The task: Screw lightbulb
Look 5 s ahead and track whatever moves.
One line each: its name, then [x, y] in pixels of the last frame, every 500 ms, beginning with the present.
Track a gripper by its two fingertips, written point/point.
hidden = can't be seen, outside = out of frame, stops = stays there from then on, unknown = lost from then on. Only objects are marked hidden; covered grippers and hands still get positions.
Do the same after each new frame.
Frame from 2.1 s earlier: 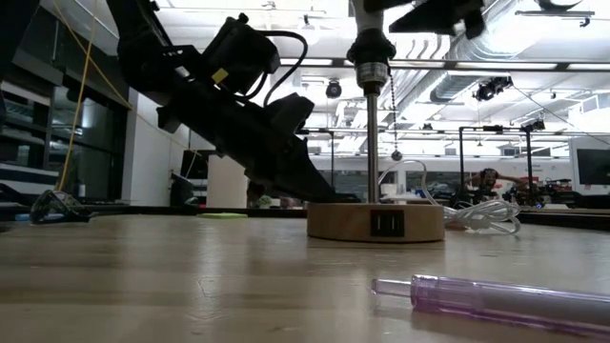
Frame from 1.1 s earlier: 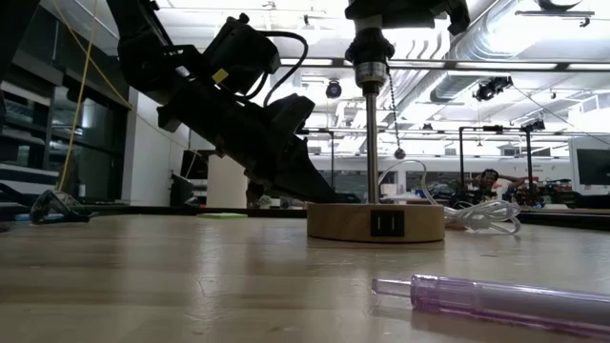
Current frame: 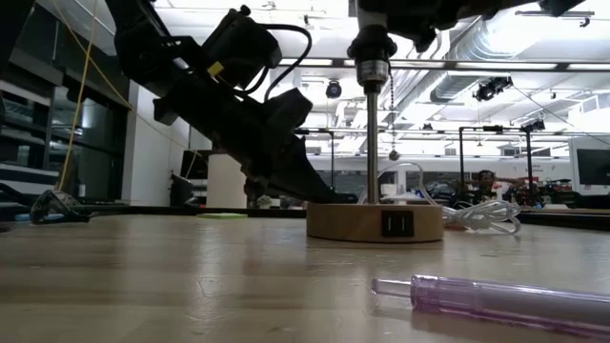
table lamp with wooden base: [374, 156] [381, 154] [389, 152] [373, 148] [379, 151] [379, 151] [379, 151] [383, 151] [389, 152] [389, 152] [388, 146]
white lightbulb: [372, 1] [388, 1] [403, 0] [350, 0] [376, 0] [376, 0] [376, 0] [379, 0] [384, 0] [382, 0] hidden
robot's right gripper: [363, 14]/[362, 28] outside/[375, 9] outside/[406, 0] outside/[390, 7] outside/[425, 8] outside/[420, 18] outside outside/[388, 26] outside/[386, 18] [369, 1]/[381, 14] outside/[375, 1]

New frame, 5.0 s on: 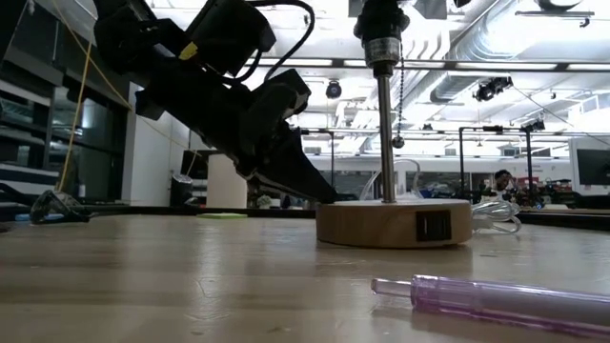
table lamp with wooden base: [388, 146] [393, 139] [399, 131] [402, 133] [403, 138] stops
robot's left gripper: [317, 226]/[317, 226] [316, 228]/[316, 228] [310, 231]/[310, 231] [302, 236]/[302, 236] [303, 236]/[303, 236] [303, 235]/[303, 235] [304, 235]/[304, 235] stops
robot's right gripper: outside/[375, 1] outside outside outside outside outside outside outside outside outside outside

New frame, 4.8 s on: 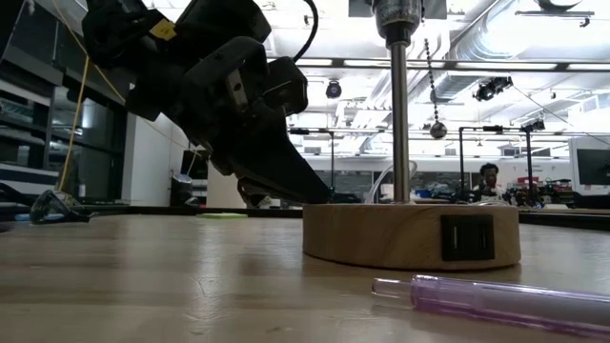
table lamp with wooden base: [403, 138] [404, 140] [405, 138] [406, 136] [410, 131] [421, 103] [406, 104] [354, 134] [344, 155] stops
robot's left gripper: [307, 232]/[307, 232] [307, 232]/[307, 232] [305, 234]/[305, 234] [304, 235]/[304, 235] [305, 233]/[305, 233] [279, 261]/[279, 261] [267, 239]/[267, 239] [269, 146]/[269, 146] [295, 143]/[295, 143] [291, 133]/[291, 133] [288, 85]/[288, 85]
robot's right gripper: outside outside outside outside outside outside outside [340, 3]/[336, 13] [340, 7]/[338, 24] [362, 10]/[354, 36] [432, 9]/[425, 25]

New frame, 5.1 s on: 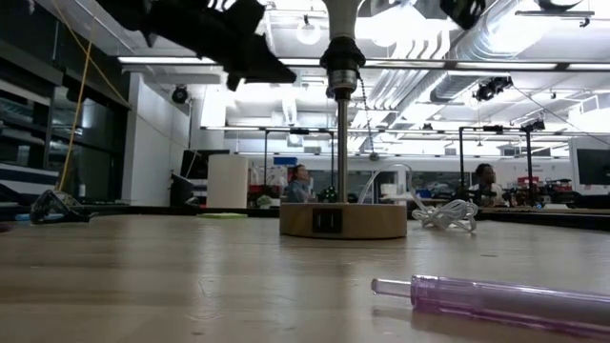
table lamp with wooden base: [343, 160] [343, 160] [343, 160] [344, 160] [346, 159] [346, 159] [343, 158] [338, 159] [336, 159] [333, 159] [316, 155]
white lightbulb: [342, 5] [342, 5] [342, 5] [343, 5] [346, 4] [346, 4] [343, 2] [338, 3] [336, 3] [333, 3] [317, 0]
bundled white power cord: [445, 214] [445, 214] [445, 214] [445, 214] [445, 214] [445, 214] [443, 214] [442, 214] [440, 214] [438, 214] [386, 212]
robot's left gripper: [294, 78]/[294, 78] [338, 54]/[338, 54] [344, 43]/[344, 43] [330, 35]/[330, 35] [292, 29]/[292, 29] [341, 55]/[341, 55] [338, 39]/[338, 39] [289, 39]/[289, 39] [329, 61]/[329, 61] [341, 51]/[341, 51] [311, 36]/[311, 36]
robot's right gripper: outside outside [340, 6]/[340, 6] [358, 16]/[358, 16] [383, 12]/[383, 12] outside [357, 18]/[357, 18] [374, 45]/[374, 45] [362, 11]/[362, 11] [346, 13]/[346, 13] [351, 37]/[351, 37]

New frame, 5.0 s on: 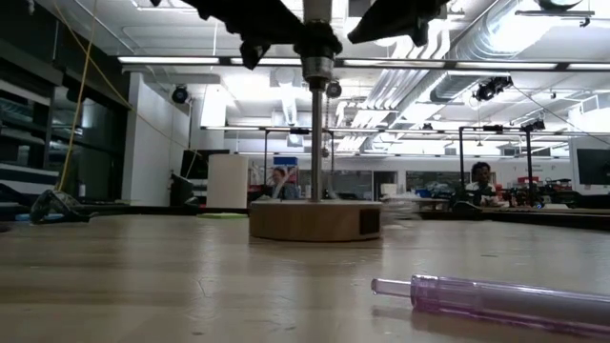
table lamp with wooden base: [316, 155] [316, 157] [316, 157] [316, 157] [316, 157] [313, 129] [305, 159] stops
bundled white power cord: [386, 212] [360, 214] [360, 214] [360, 214] [360, 214] [355, 213] stops
robot's left gripper: [311, 36]/[311, 36] [285, 56]/[285, 56] outside [287, 10]/outside [316, 24]/outside outside [320, 33]/[329, 9] [271, 34]/[269, 10] [314, 58]/[314, 58] [316, 51]/[316, 51] [309, 55]/[309, 55]
robot's right gripper: [351, 37]/[351, 37] [376, 6]/[376, 6] outside/[378, 3] outside/[380, 12] outside/[378, 18] outside/[379, 15] outside/[390, 20] [393, 0]/[393, 23] outside outside [315, 7]/[315, 7]

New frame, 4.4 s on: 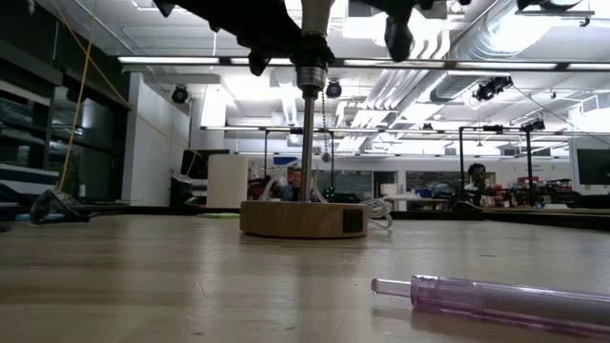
white lightbulb: [316, 4] [315, 4] [314, 5] [317, 5] [316, 4] [318, 4] [318, 3] [313, 2] [294, 4] [305, 152] [355, 198]
robot's left gripper: [317, 49]/[317, 49] [309, 54]/[309, 54] [311, 54]/[311, 54] [312, 53]/[312, 53] [300, 44]/[300, 44] [274, 48]/[274, 48] [319, 48]/[319, 48] [311, 32]/[311, 32] [256, 30]/[256, 30] [278, 76]/[278, 76] [277, 81]/[277, 81]
robot's right gripper: outside [313, 11]/[313, 11] [308, 15]/[308, 15] [308, 25]/[308, 25] [315, 27]/[315, 27] [343, 29]/[343, 29] outside [329, 11]/[329, 11] [341, 31]/[341, 31] [360, 6]/[360, 6] [364, 15]/[364, 15]

